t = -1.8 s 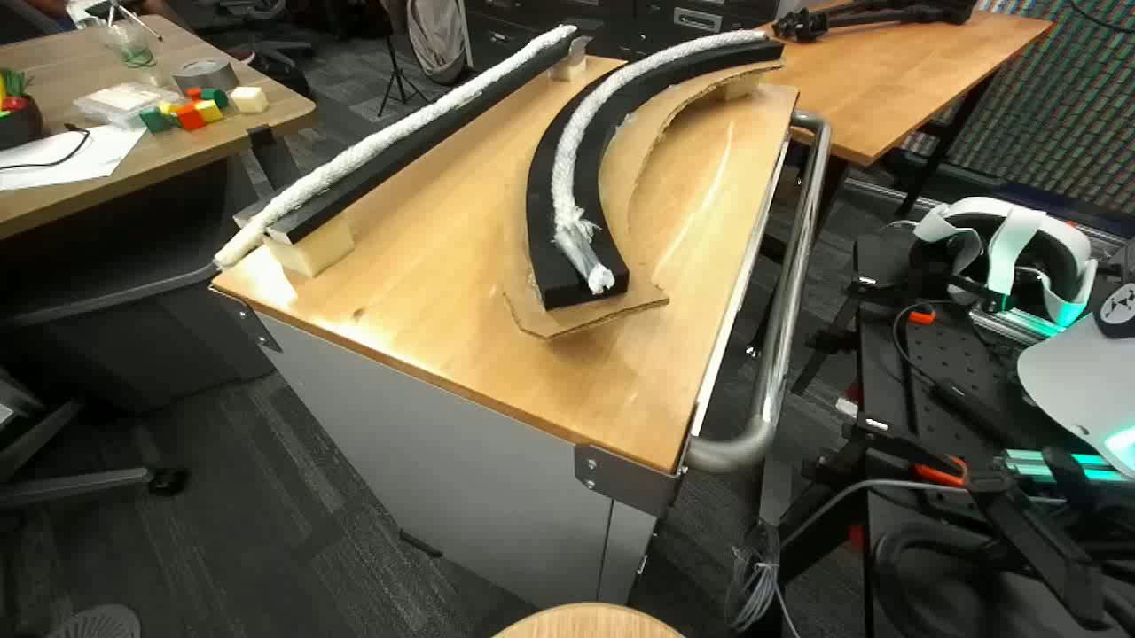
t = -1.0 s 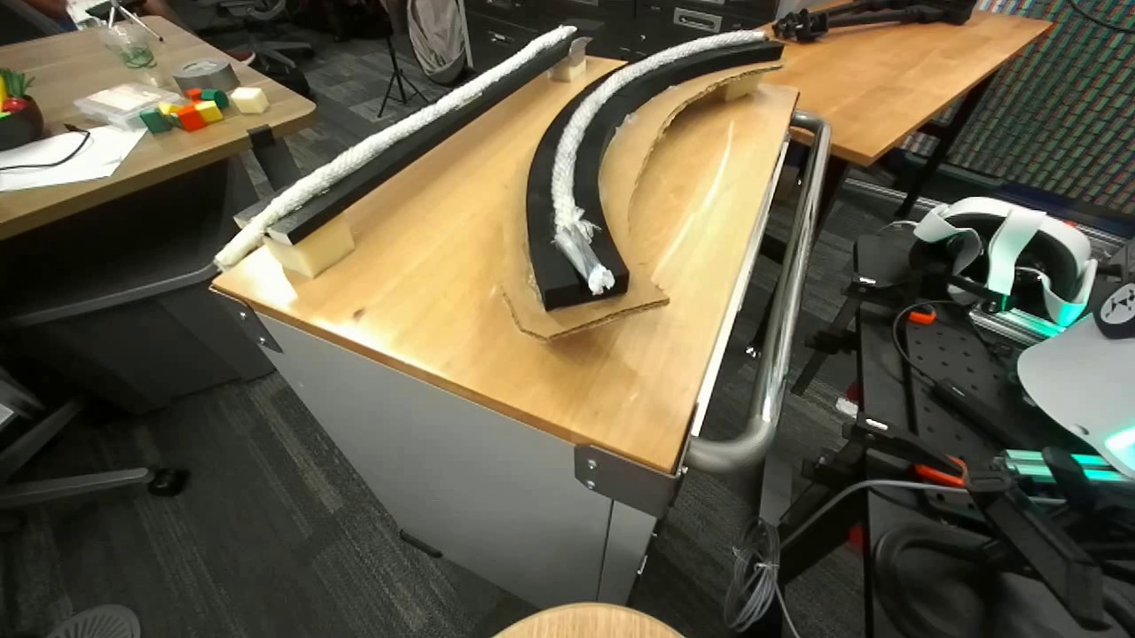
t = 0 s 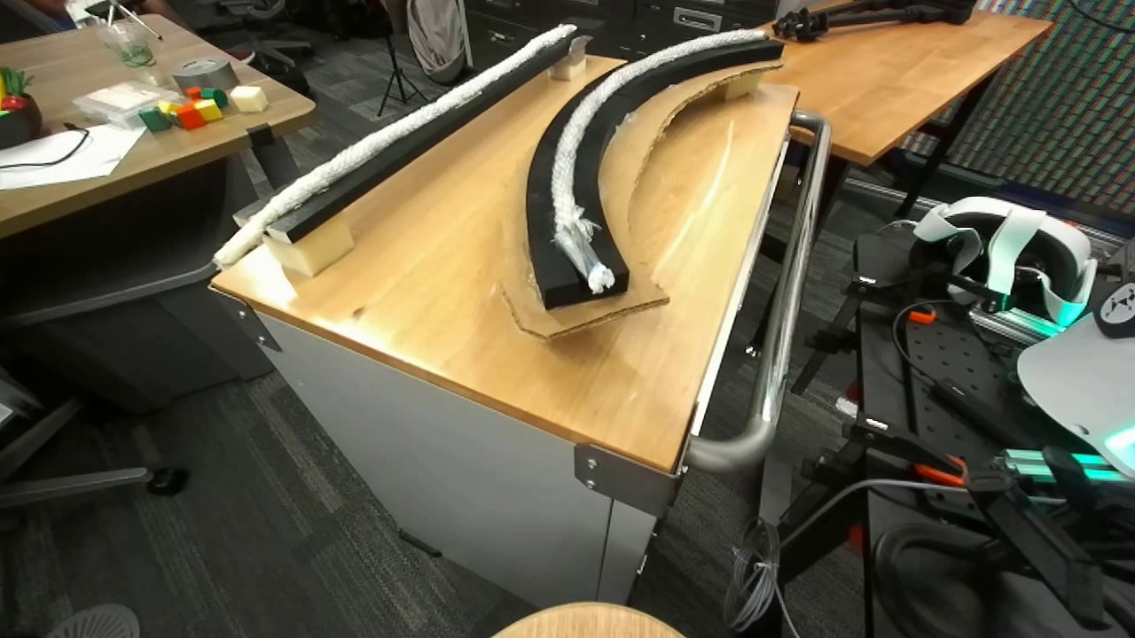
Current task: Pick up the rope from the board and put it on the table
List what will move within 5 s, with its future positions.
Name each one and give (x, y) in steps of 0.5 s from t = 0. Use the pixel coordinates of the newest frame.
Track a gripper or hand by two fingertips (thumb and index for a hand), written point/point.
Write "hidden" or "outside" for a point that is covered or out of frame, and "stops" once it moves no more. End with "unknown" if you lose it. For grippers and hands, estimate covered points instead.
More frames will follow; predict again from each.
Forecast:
gripper: outside outside outside outside outside outside (648, 64)/(577, 73) (623, 123)/(546, 137) (595, 204)/(548, 219) (582, 210)/(552, 219) (579, 211)/(556, 217)

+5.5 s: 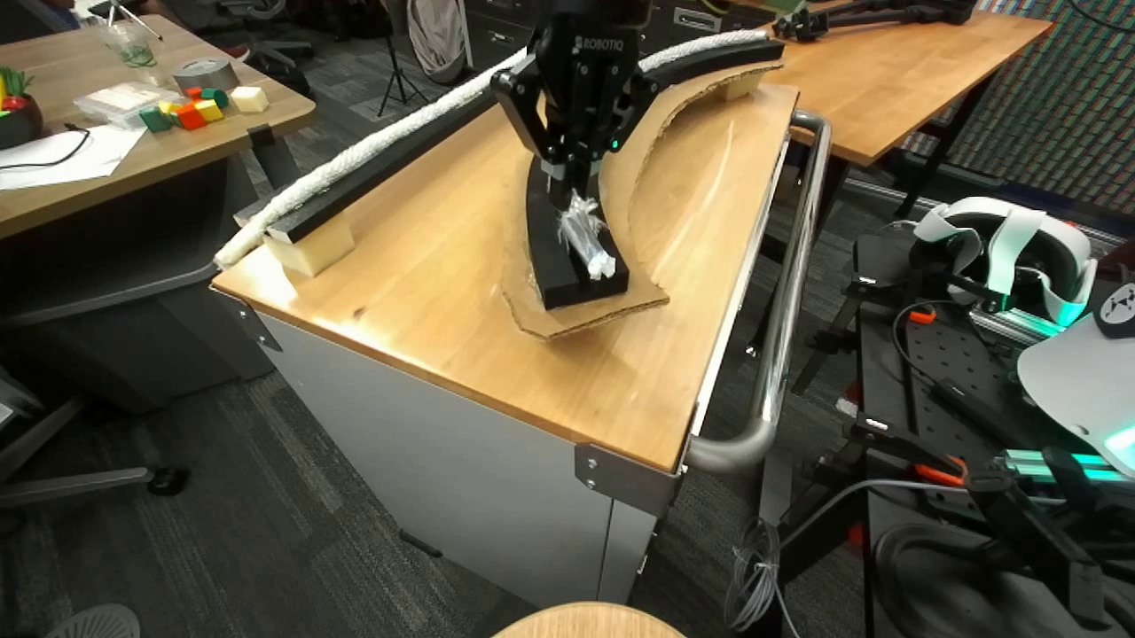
white rope with grey taped end: (585, 112) (614, 127) (640, 140) (648, 126) (651, 118) (656, 124) stops
gripper: (571, 207)/(562, 208) (655, 196)/(646, 200) (759, 222)/(751, 227) (723, 207)/(715, 209) (676, 214)/(667, 215) (680, 217)/(638, 221) (779, 38)/(701, 45) (817, 10)/(737, 12) outside (832, 10)/outside outside

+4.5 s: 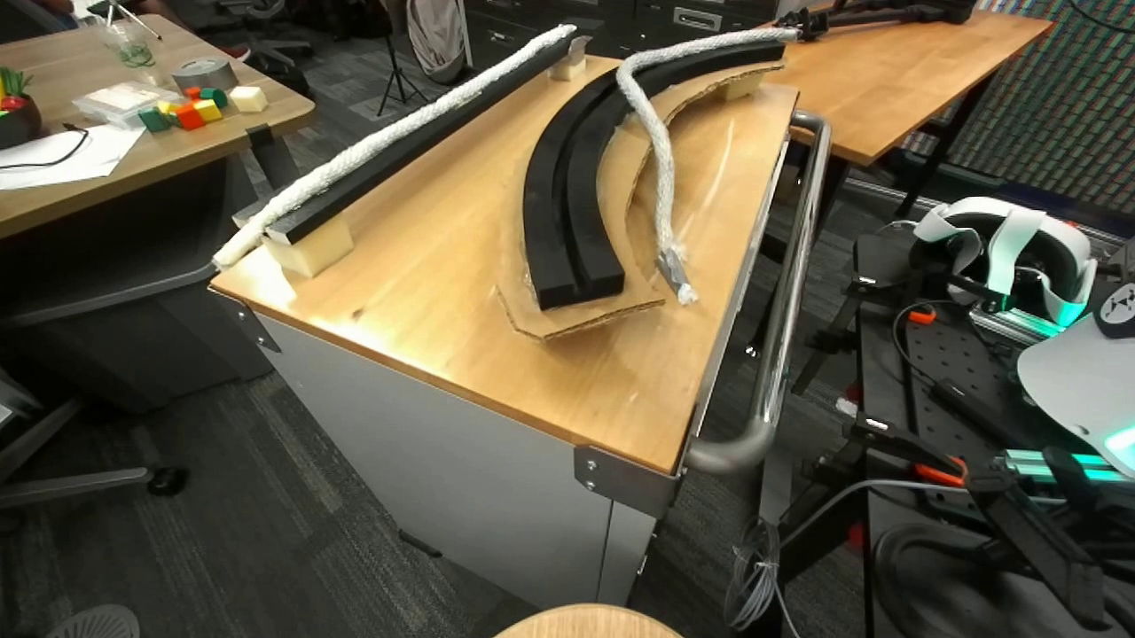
white rope with grey taped end: (658, 128) (658, 128) (658, 128) (658, 128) (658, 128) (658, 128) (660, 131) (661, 152) (670, 186) (669, 199) (672, 211)
gripper: (832, 10)/outside outside outside (741, 28)/(704, 14) (725, 48)/(699, 38) (706, 47)/(703, 45) (712, 39)/(708, 37) (774, 3)/(769, 1) (792, 56)/(786, 55) (751, 86)/(746, 85) (754, 116)/(741, 114)

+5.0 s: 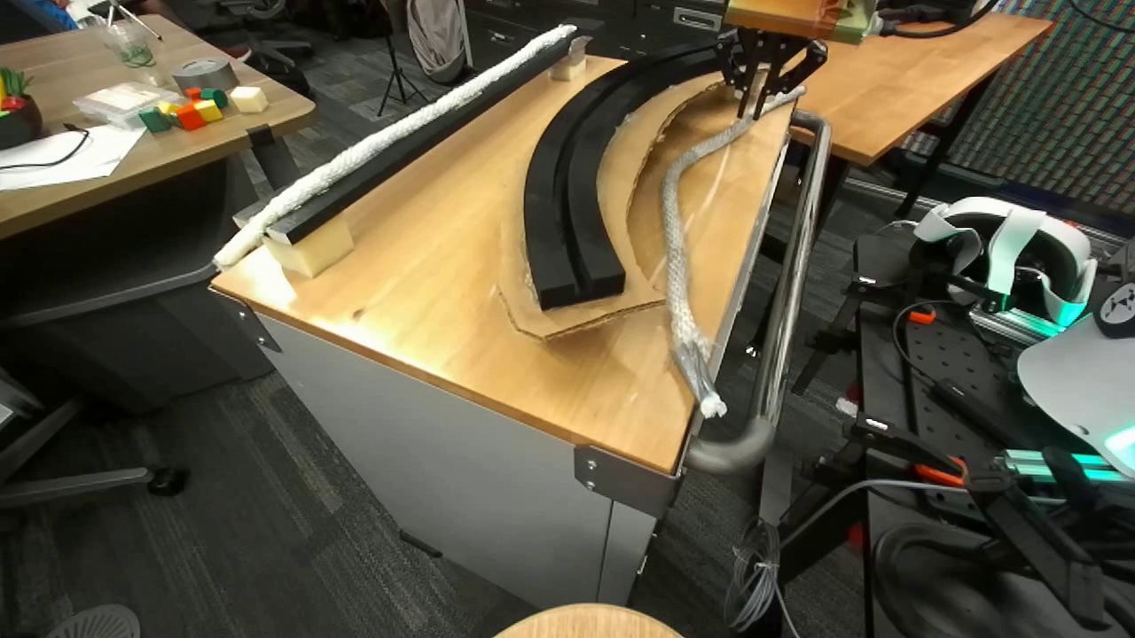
white VR controller: hidden hidden hidden hidden (1009, 85) (1023, 44) (999, 96) (996, 118) (1000, 129) (1003, 140) (1015, 124)
human hand on the left: outside outside outside outside (1013, 90)/(972, 104) (1024, 53)/(985, 72) (1004, 99)/(969, 119) (1002, 118)/(969, 136) (1007, 127)/(975, 142) (1011, 135)/(980, 147) (1022, 120)/(989, 135)
gripper: (754, 116)/(741, 114) (758, 51)/(708, 30) outside outside outside outside outside (563, 8)/outside (570, 34)/(535, 9) (562, 37)/(549, 28) (562, 36)/(560, 35)

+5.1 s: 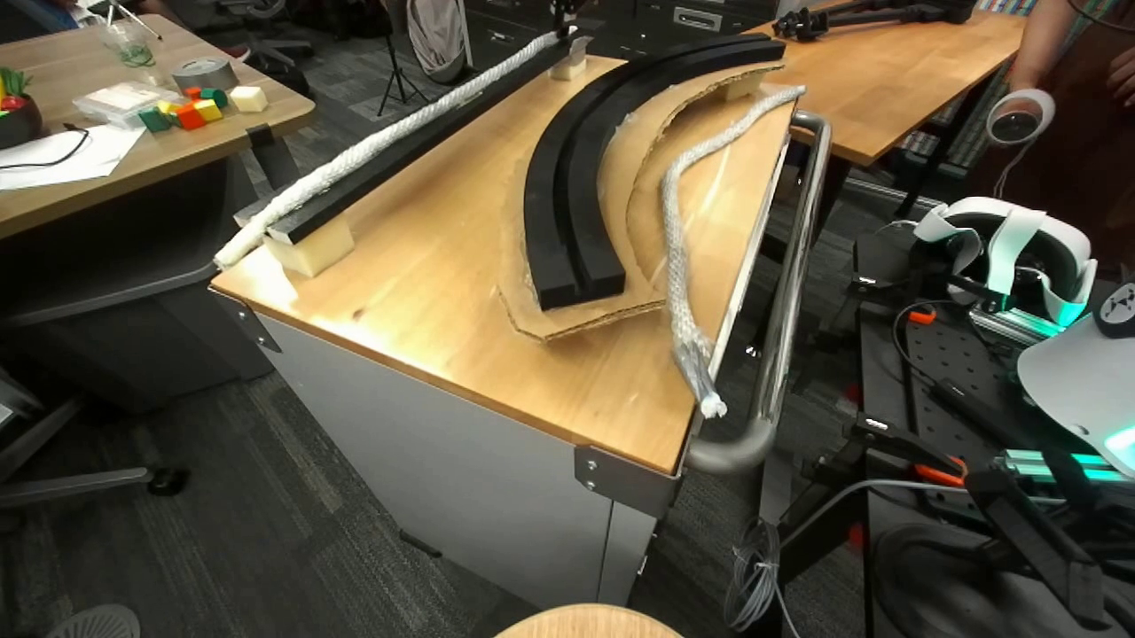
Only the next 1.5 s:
white rope with cream end: (383, 138) (391, 133) (473, 148) (505, 155)
white VR controller: (1020, 117) (1056, 47) (1060, 67) (1061, 81)
human hand on the left: (1027, 113)/(993, 129) (1062, 44)/(1030, 60) (1072, 63)/(1037, 76) (1074, 77)/(1039, 92)
gripper: (562, 36)/(560, 35) (560, 5)/(558, 4) outside outside

